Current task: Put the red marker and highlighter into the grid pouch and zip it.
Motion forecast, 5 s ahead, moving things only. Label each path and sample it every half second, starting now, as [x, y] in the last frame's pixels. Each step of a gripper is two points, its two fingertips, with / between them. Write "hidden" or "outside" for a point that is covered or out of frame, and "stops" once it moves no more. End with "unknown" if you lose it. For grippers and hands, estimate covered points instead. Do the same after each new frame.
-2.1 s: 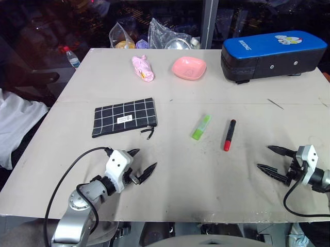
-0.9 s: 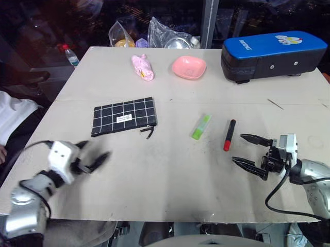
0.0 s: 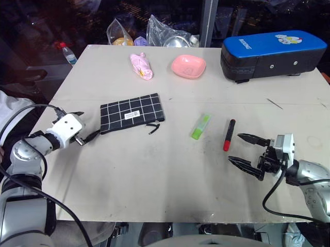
black grid pouch: [132, 113] [138, 115] [141, 117] [144, 114] [150, 104] [152, 99] [151, 96] [154, 95] [168, 99] [181, 104] [181, 108]
left gripper: [85, 113]/[101, 130] [111, 118]/[120, 140] [123, 126]/[129, 149] [129, 118]/[134, 139] [135, 107]/[143, 124] [137, 99]/[145, 115] [143, 97]/[148, 107] [149, 103]/[150, 105] [158, 105]/[160, 107] [169, 111]/[170, 113] [172, 119]/[174, 121]
right gripper: [237, 135]/[228, 157] [239, 134]/[229, 156] [242, 130]/[232, 151] [243, 129]/[232, 150] [245, 130]/[233, 150] [246, 131]/[233, 150] [246, 131]/[233, 150] [246, 126]/[232, 145] [236, 109]/[220, 124] [219, 98]/[202, 107] [214, 101]/[200, 108]

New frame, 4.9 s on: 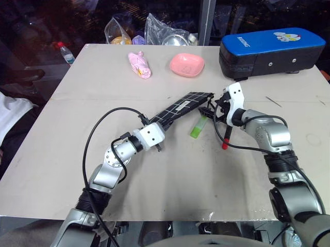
left gripper: [172, 118]/[173, 120] [174, 122]/[175, 124] [175, 122]/[177, 124] [173, 121]/[175, 123] [172, 122]/[174, 124] [173, 122]/[175, 124] [174, 123]/[175, 125] [173, 122]/[175, 124] [167, 116]/[169, 118] [167, 114]/[168, 116] [171, 116]/[173, 118]
right gripper: [214, 101]/[199, 109] [211, 101]/[206, 103] [209, 105]/[207, 107] [208, 106]/[206, 108] [213, 103]/[210, 105] [210, 107]/[208, 109] [208, 111]/[206, 113] [204, 114]/[202, 116] [201, 117]/[199, 119] [196, 121]/[195, 123] [190, 119]/[189, 121]

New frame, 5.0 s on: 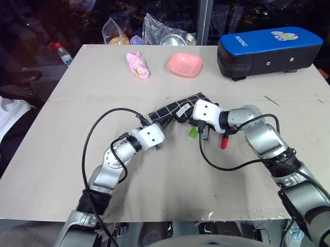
black grid pouch: [182, 109] [179, 108] [182, 110] [187, 114] [189, 114] [192, 115] [193, 115] [193, 114] [188, 110] [187, 103] [188, 103]
left gripper: [171, 116]/[173, 118] [163, 111]/[165, 112] [168, 114]/[170, 115] [175, 120]/[176, 122] [177, 122]/[178, 124] [178, 123]/[180, 125] [180, 123]/[182, 125] [180, 122]/[182, 125] [177, 117]/[178, 119] [172, 110]/[173, 113] [170, 108]/[171, 110]
right gripper: [190, 119]/[189, 121] [185, 123]/[184, 125] [182, 123]/[181, 126] [180, 122]/[179, 125] [183, 125]/[182, 132] [188, 130]/[187, 146] [200, 126]/[197, 142] [209, 113]/[206, 116] [190, 111]/[188, 114] [196, 93]/[189, 112] [226, 110]/[207, 124]

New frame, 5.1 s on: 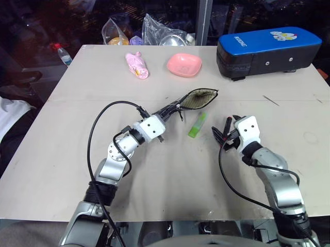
black grid pouch: [188, 103] [188, 103] [189, 103] [191, 104] [193, 106] [192, 103] [185, 95] [177, 90] [176, 90] [178, 89] [185, 92]
black and red marker: [227, 133] [228, 132] [250, 96] [219, 104] [202, 106] [194, 107] hidden hidden [172, 94] [173, 94] [179, 96]
green highlighter: [199, 125] [199, 125] [199, 125] [199, 125] [199, 125] [199, 125] [199, 125] [198, 125] [196, 126] [187, 123] [218, 104]
left gripper: [170, 108]/[171, 110] [170, 108]/[171, 110] [171, 108]/[172, 110] [175, 108]/[177, 110] [179, 109]/[181, 111] [177, 106]/[179, 108] [165, 98]/[167, 100] [158, 95]/[160, 97] [157, 95]/[159, 97] [159, 95]/[161, 97] [166, 97]/[168, 99]
right gripper: [233, 115]/[212, 127] [229, 130]/[224, 133] [254, 99]/[247, 102] [224, 102]/[221, 108] [204, 103]/[203, 108] [200, 91]/[195, 107] [207, 88]/[192, 111] [204, 108]/[186, 120] [202, 114]/[188, 122] [189, 121]/[184, 125] [221, 104]/[217, 111]

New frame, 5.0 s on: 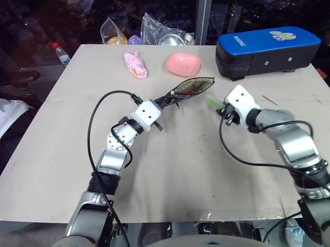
black grid pouch: [185, 92] [195, 97] [201, 100] [203, 100] [206, 101] [211, 104] [211, 107] [211, 111] [211, 111] [210, 111] [208, 110]
black and red marker: [179, 96] hidden [193, 102] hidden hidden hidden hidden hidden hidden hidden hidden
green highlighter: [218, 104] [219, 95] [218, 96] [215, 101] [213, 106] [213, 108] [213, 109] [213, 111] [212, 111] hidden hidden
left gripper: [166, 97]/[168, 99] [175, 100]/[177, 102] [181, 102]/[183, 104] [185, 103]/[187, 106] [188, 105]/[190, 107] [189, 107]/[191, 109] [190, 113]/[192, 115] [191, 117]/[193, 119] [191, 117]/[193, 119] [188, 114]/[190, 116] [186, 114]/[188, 116]
right gripper: [221, 104]/[217, 111] [223, 92]/[220, 101] [220, 89]/[217, 101] [212, 87]/[207, 107] [208, 85]/[201, 112] [214, 92]/[205, 119] [205, 121]/[191, 132] [197, 116]/[192, 120] [196, 118]/[194, 120] [212, 118]/[210, 120] [240, 113]/[238, 115]

